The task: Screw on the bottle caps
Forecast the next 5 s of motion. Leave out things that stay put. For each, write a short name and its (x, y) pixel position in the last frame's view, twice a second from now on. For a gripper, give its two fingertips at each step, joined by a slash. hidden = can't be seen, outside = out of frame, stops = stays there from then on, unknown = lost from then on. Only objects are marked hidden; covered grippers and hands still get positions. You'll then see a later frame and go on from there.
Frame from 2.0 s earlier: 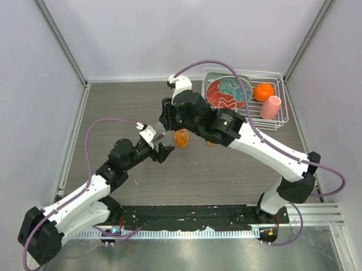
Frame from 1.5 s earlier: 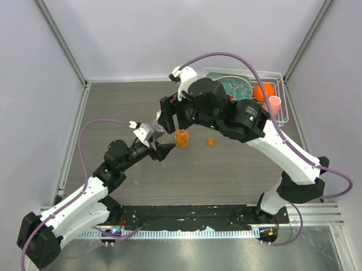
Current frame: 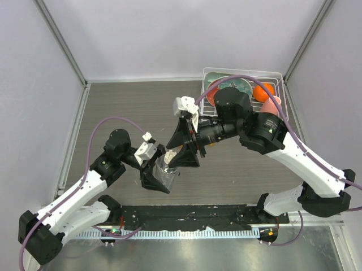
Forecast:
clear bottle with white cap: (166, 171) (167, 158) (167, 145) (166, 136) (161, 133) (162, 137) (165, 163) (163, 175) (163, 176) (164, 174) (165, 170)
robot's left gripper: (178, 175)/(170, 191) (179, 172)/(172, 188) (178, 148)/(181, 163) (169, 137)/(177, 149) (164, 134)/(174, 145) (166, 133)/(175, 145) (179, 168)/(174, 184) (176, 181)/(166, 196) stops
robot's right gripper: (169, 165)/(167, 148) (167, 159)/(166, 150) (167, 137)/(171, 130) (162, 122)/(169, 118) (160, 119)/(169, 117) (158, 127)/(178, 118) (175, 159)/(183, 135) (170, 174)/(169, 148) (165, 170)/(165, 149) (165, 167)/(163, 153) (164, 164)/(163, 155)

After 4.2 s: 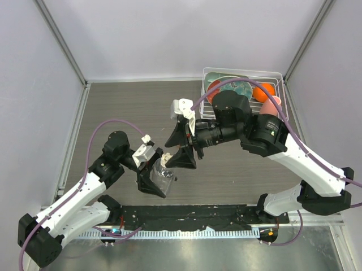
clear bottle with white cap: (163, 176) (164, 172) (166, 166) (164, 146) (162, 139) (161, 138) (162, 139) (167, 141) (169, 146) (168, 170) (164, 177)
robot's left gripper: (175, 181)/(166, 196) (175, 181)/(165, 196) (178, 168)/(173, 185) (172, 148)/(177, 161) (168, 142)/(175, 154) (166, 143)/(173, 155) (163, 143)/(171, 156) (166, 143)/(173, 157) (169, 145)/(174, 160) (177, 172)/(171, 188) (175, 180)/(165, 196)
robot's right gripper: (166, 165)/(165, 146) (164, 165)/(163, 156) (165, 157)/(166, 149) (159, 135)/(165, 129) (160, 129)/(168, 126) (164, 128)/(172, 127) (165, 126)/(174, 126) (163, 123)/(182, 122) (167, 121)/(187, 113) (172, 155)/(180, 133) (167, 171)/(166, 148)

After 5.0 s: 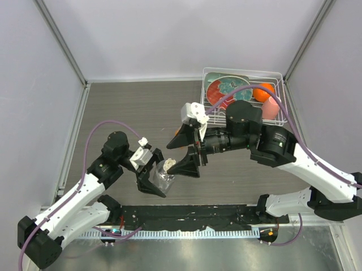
clear bottle with white cap: (164, 177) (164, 177) (164, 176) (167, 164) (168, 150) (167, 144) (168, 151) (168, 160) (165, 171) (163, 177) (163, 176)
robot's left gripper: (175, 180)/(165, 196) (175, 180)/(165, 196) (175, 179)/(166, 195) (178, 166)/(173, 182) (175, 154)/(177, 169) (168, 148)/(173, 162) (166, 143)/(173, 157) (176, 164)/(173, 181) (174, 180)/(165, 196) stops
robot's right gripper: (168, 170)/(167, 147) (165, 172)/(164, 155) (167, 169)/(167, 160) (169, 153)/(172, 145) (170, 135)/(177, 131) (169, 128)/(177, 127) (164, 120)/(179, 118) (173, 133)/(186, 119) (174, 165)/(175, 144) (168, 168)/(167, 150) (168, 168)/(167, 155)

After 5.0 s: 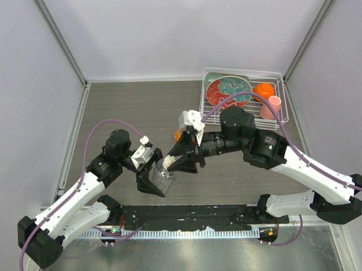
clear bottle with white cap: (163, 176) (163, 176) (165, 156) (166, 145) (169, 148) (169, 162) (167, 165) (165, 169) (165, 170) (165, 170) (167, 160)
robot's left gripper: (174, 180)/(165, 196) (174, 180)/(165, 195) (174, 157)/(175, 172) (167, 151)/(172, 165) (170, 152)/(173, 167) (175, 170)/(170, 185) (174, 177)/(166, 191) (174, 176)/(166, 191) (174, 176)/(166, 191) (174, 175)/(165, 191) (175, 166)/(171, 182)
robot's right gripper: (168, 168)/(167, 156) (167, 164)/(167, 155) (166, 141)/(171, 135) (177, 136)/(181, 134) (185, 133)/(198, 126) (179, 157)/(184, 136) (170, 161)/(172, 140) (167, 163)/(168, 147) (167, 162)/(167, 150) (167, 160)/(167, 151) (167, 147)/(170, 139)

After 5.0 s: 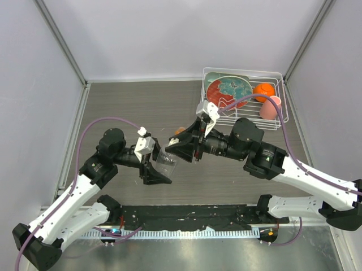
clear bottle with white cap: (167, 159) (166, 148) (162, 140) (162, 139) (166, 150) (164, 165) (163, 173) (163, 165) (161, 148) (158, 136) (157, 132)
robot's left gripper: (175, 165)/(172, 181) (170, 152)/(173, 167) (162, 143)/(170, 157) (163, 139)/(170, 153) (175, 165)/(172, 181) (173, 177)/(165, 193) (173, 178)/(164, 195) (174, 167)/(171, 184) (167, 148)/(172, 163) (158, 136)/(167, 149) (159, 138)/(168, 150)
robot's right gripper: (167, 145)/(170, 138) (166, 130)/(173, 126) (166, 122)/(174, 122) (170, 126)/(190, 121) (179, 151)/(190, 132) (167, 168)/(170, 147) (162, 165)/(163, 155) (162, 151)/(166, 143) (161, 130)/(168, 127) (159, 128)/(175, 122) (157, 131)/(173, 122)

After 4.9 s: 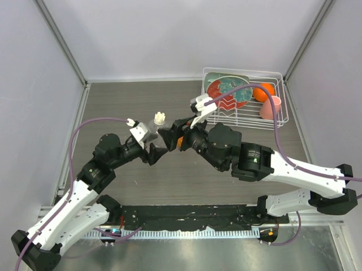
clear bottle with white cap: (157, 131) (157, 136) (157, 141) (153, 144) (131, 136) (120, 138) (118, 145) stops
robot's left gripper: (158, 137)/(168, 149) (163, 143)/(171, 156) (164, 145)/(170, 159) (130, 137)/(147, 157) (60, 126)/(91, 136) (66, 126)/(95, 134) (70, 127)/(99, 135) (73, 127)/(101, 135) (74, 126)/(103, 134) (75, 126)/(103, 133) (108, 106)/(134, 119)
robot's right gripper: (160, 129)/(176, 121) (154, 133)/(170, 124) (155, 130)/(162, 126) (147, 130)/(154, 125) (116, 123)/(122, 119) (110, 130)/(115, 125) (107, 135)/(113, 129) (106, 139)/(118, 128) (107, 139)/(119, 128) (106, 136)/(118, 124) (138, 133)/(152, 120)

